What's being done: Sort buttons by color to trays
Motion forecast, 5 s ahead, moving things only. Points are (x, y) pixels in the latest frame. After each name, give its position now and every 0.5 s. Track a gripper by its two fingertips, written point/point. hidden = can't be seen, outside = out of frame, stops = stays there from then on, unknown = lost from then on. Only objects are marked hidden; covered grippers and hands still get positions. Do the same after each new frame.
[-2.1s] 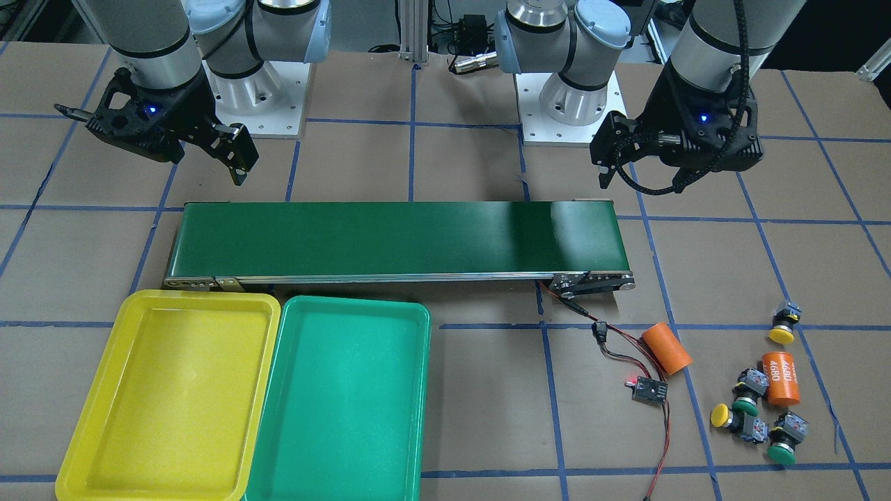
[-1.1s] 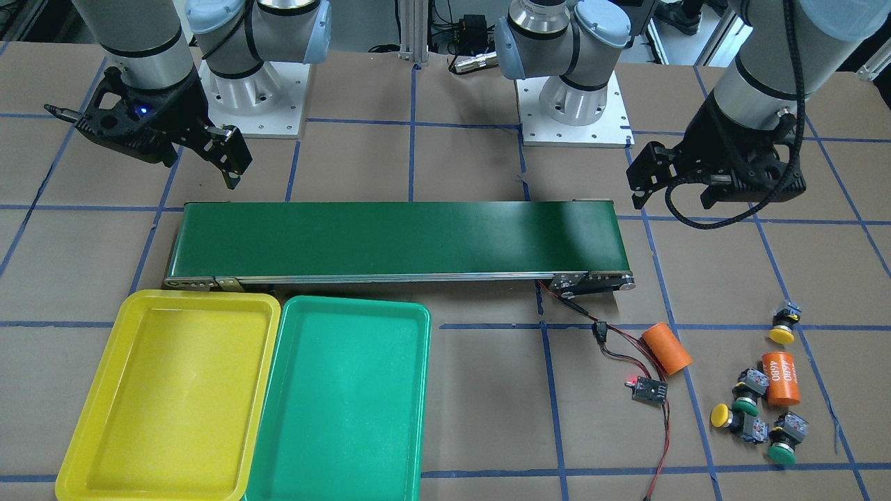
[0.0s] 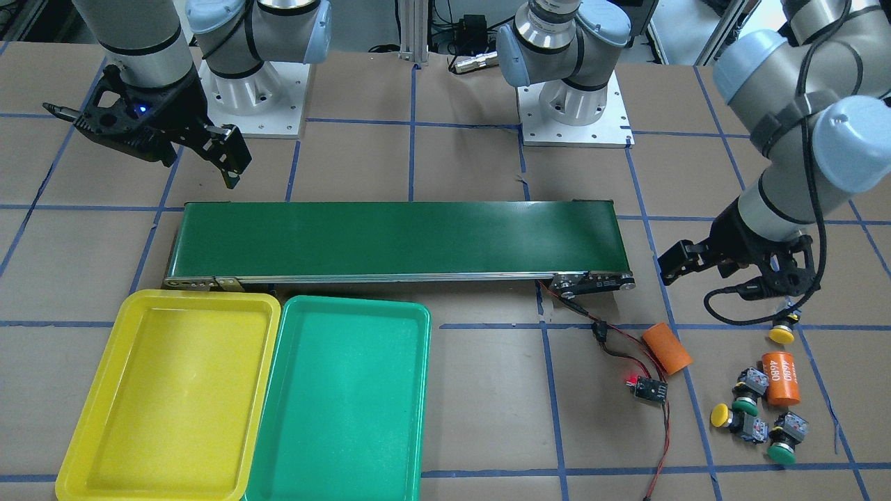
plain orange cylinder: (665, 348) (665, 348) (665, 348) (663, 341) (650, 305) (637, 269) (622, 236) (589, 226) (568, 222) (562, 227) (556, 232)
robot's left gripper: (716, 272)/(663, 279) (703, 300)/(659, 313) (696, 330)/(654, 344) (687, 343)/(647, 356) (679, 327)/(657, 336) (662, 268)/(641, 281) (604, 210)/(588, 228) (574, 199)/(561, 218) (575, 217)/(563, 237) (604, 215)/(580, 251) (695, 232)/(656, 255)

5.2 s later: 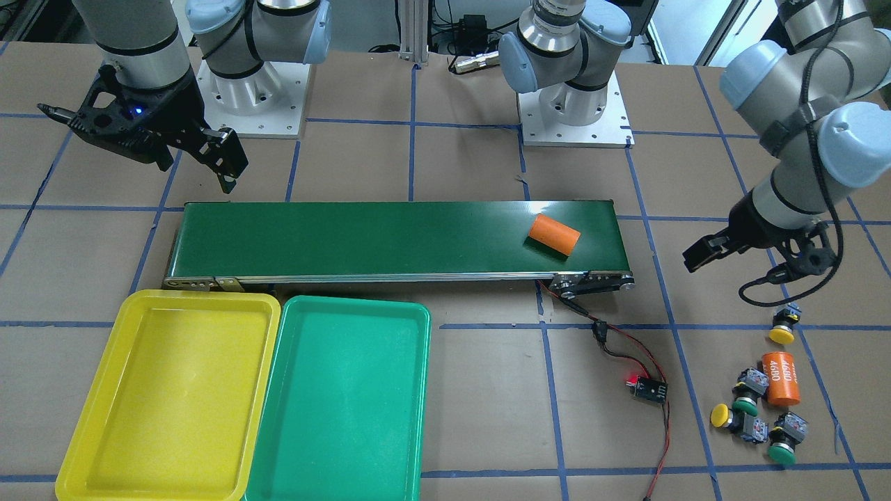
plain orange cylinder: (554, 234) (545, 234) (535, 234) (526, 234) (518, 234) (511, 234) (504, 234) (494, 234) (482, 234) (472, 234) (461, 234)
yellow push button: (784, 324) (784, 324) (784, 324) (784, 324) (765, 310) (734, 287) (704, 264) (656, 253) (603, 244) (563, 238) (550, 238)
robot's left gripper: (731, 250)/(687, 267) (815, 297)/(763, 297) (830, 333)/(777, 323) (805, 336)/(758, 325) (780, 322)/(761, 318) (738, 279)/(722, 279) (626, 233)/(610, 235) (577, 216)/(561, 218) (567, 234)/(552, 236) (581, 240)/(550, 243) (653, 243)/(607, 247)

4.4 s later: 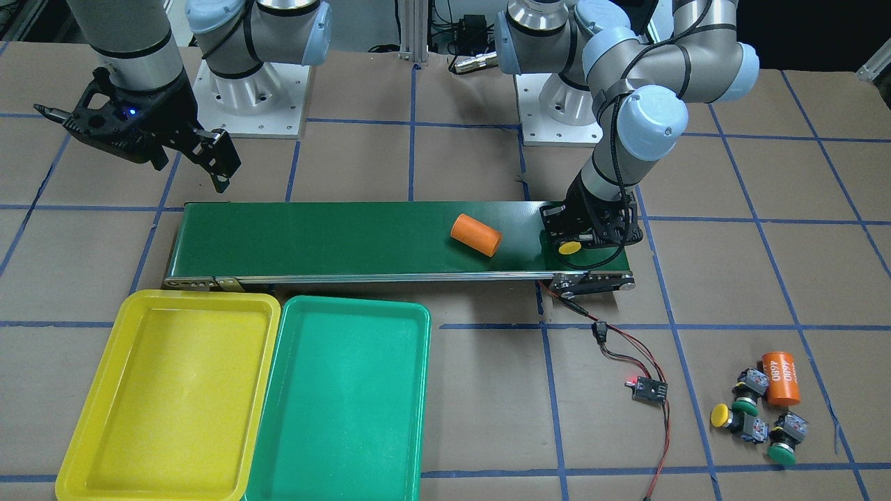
plain orange cylinder: (475, 234) (464, 234) (454, 234) (444, 234) (434, 234) (424, 234) (415, 234) (404, 234) (393, 235) (382, 235) (370, 235)
yellow push button: (567, 238) (554, 238) (541, 238) (530, 238) (520, 238) (511, 238) (502, 238) (491, 238) (481, 238) (470, 238) (459, 238)
orange cylinder with white print: (781, 377) (781, 377) (781, 377) (781, 377) (781, 377) (782, 379) (784, 382) (755, 354) (720, 319) (663, 284) (590, 247)
robot's left gripper: (572, 239)/(549, 241) (628, 241)/(581, 246) (714, 275)/(665, 276) (783, 357)/(729, 347) (817, 381)/(763, 363) (815, 384)/(764, 361) (805, 384)/(762, 363) (789, 360)/(764, 349) (752, 319)/(725, 311) (666, 259)/(640, 256) (600, 234)/(573, 228)

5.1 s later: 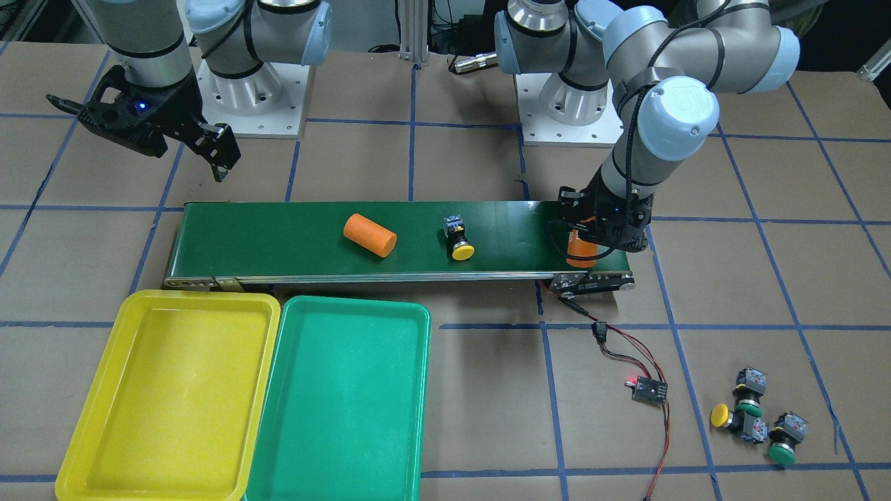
plain orange cylinder: (369, 235) (358, 235) (346, 235) (335, 235) (324, 235) (313, 235) (303, 235) (292, 235) (281, 235) (271, 235) (261, 235)
yellow push button: (458, 238) (447, 238) (435, 238) (424, 238) (413, 238) (402, 238) (392, 238) (382, 238) (372, 238) (362, 239) (352, 239)
orange cylinder with white print: (582, 244) (567, 239) (551, 235) (536, 231) (525, 229) (514, 228) (503, 227) (493, 227) (482, 227) (472, 227) (463, 227)
green push button: (749, 391) (749, 391) (749, 391) (749, 391) (749, 391) (749, 391) (749, 391) (748, 391) (744, 390) (706, 338) (663, 279)
robot's left gripper: (596, 234)/(570, 227) (578, 227)/(557, 211) (558, 225)/(543, 205) (563, 234)/(540, 205) (646, 249)/(603, 219) (743, 316)/(694, 297) (782, 366)/(734, 348) (775, 389)/(730, 369) (750, 382)/(726, 371) (730, 331)/(709, 324) (655, 252)/(635, 245)
robot's right gripper: (220, 177)/(165, 154) (221, 178)/(166, 156) (218, 182)/(163, 160) (218, 181)/(163, 159) (218, 182)/(162, 160) (217, 182)/(162, 160) (218, 181)/(163, 159) (219, 181)/(164, 159) (229, 173)/(176, 152) (251, 173)/(198, 157) (286, 186)/(235, 175)

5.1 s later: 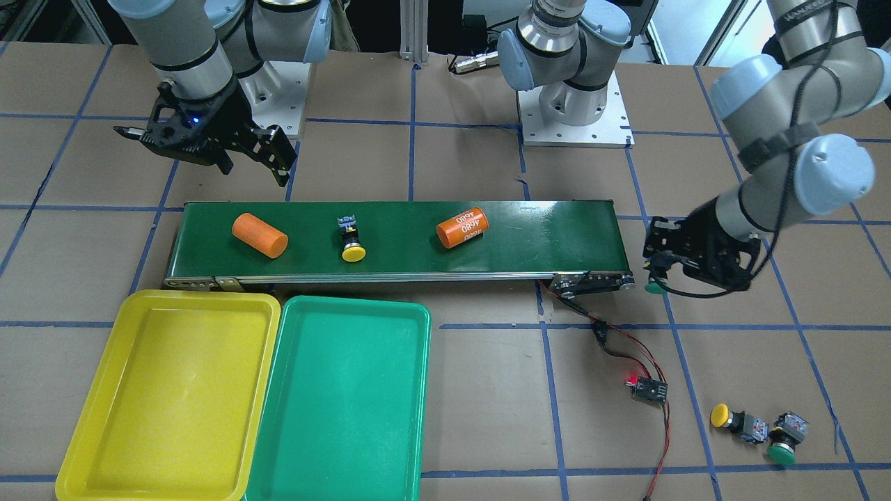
plain orange cylinder: (260, 235) (248, 235) (235, 235) (223, 235) (212, 235) hidden hidden hidden hidden hidden (93, 223)
yellow push button: (351, 239) (339, 239) (328, 239) (316, 240) (303, 241) (263, 271) (218, 310) (201, 355) (184, 401) (177, 420) (177, 420)
orange cylinder with white print: (462, 227) (451, 227) (440, 228) (430, 228) (420, 228) (411, 230) (401, 232) (391, 232) (380, 232) (370, 232) (360, 232)
green push button: (659, 273) (618, 256) (578, 240) (552, 231) (542, 230) (533, 230) (524, 231) (514, 231) (504, 231) (494, 231) (484, 231)
green push button: (787, 437) (787, 437) (787, 437) (787, 437) (787, 437) (787, 437) (787, 437) (788, 439) (789, 442) (789, 429) (789, 406)
robot's left gripper: (647, 245)/(627, 238) (590, 210)/(570, 206) (581, 216)/(556, 211) (634, 237)/(585, 230) (729, 313)/(675, 297) (797, 379)/(744, 353) (830, 435)/(777, 402) (828, 440)/(779, 410) (809, 437)/(778, 418) (801, 426)/(780, 413) (802, 394)/(780, 383)
robot's right gripper: (292, 190)/(241, 180) (330, 215)/(278, 209) (338, 234)/(288, 228) (339, 238)/(293, 232) (323, 233)/(305, 231) (301, 246)/(283, 243) (233, 318)/(213, 312) (190, 384)/(170, 378) (193, 400)/(161, 392) (201, 396)/(144, 383) (201, 320)/(142, 306)

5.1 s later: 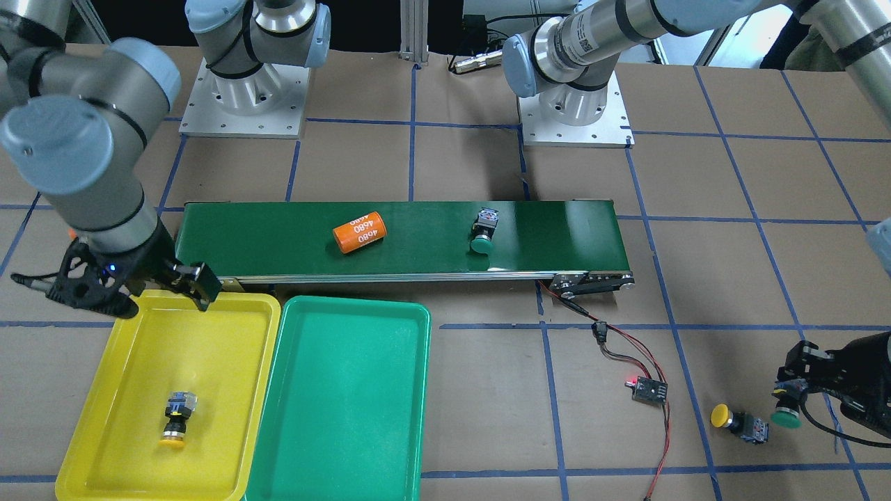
orange cylinder with white print: (359, 232) (348, 232) (337, 232) (326, 232) (316, 232) (305, 232) (296, 232) (286, 232) (277, 232) (264, 233) (251, 233)
green push button: (483, 231) (473, 231) (463, 231) (453, 231) (442, 232) (432, 232) (422, 232) (413, 232) (405, 232) (393, 232) (381, 232)
green push button: (789, 404) (703, 317) (623, 258) (572, 237) (547, 238) (534, 238) (524, 239) (515, 239) (507, 239) (495, 239) (484, 239)
robot's left gripper: (798, 387)/(776, 376) (722, 302)/(699, 295) (627, 232)/(605, 228) (569, 213)/(549, 213) (560, 219)/(534, 220) (627, 238)/(575, 236) (728, 323)/(671, 307) (755, 388)/(702, 357) (756, 420)/(714, 375) (767, 440)/(733, 389) (758, 447)/(725, 396)
robot's right gripper: (203, 304)/(143, 290) (214, 177)/(152, 163) (236, 163)/(177, 152) (258, 162)/(200, 155) (269, 168)/(213, 161) (282, 175)/(227, 169) (299, 186)/(245, 179) (312, 192)/(258, 185) (314, 192)/(261, 185) (316, 201)/(263, 194) (318, 208)/(265, 201)

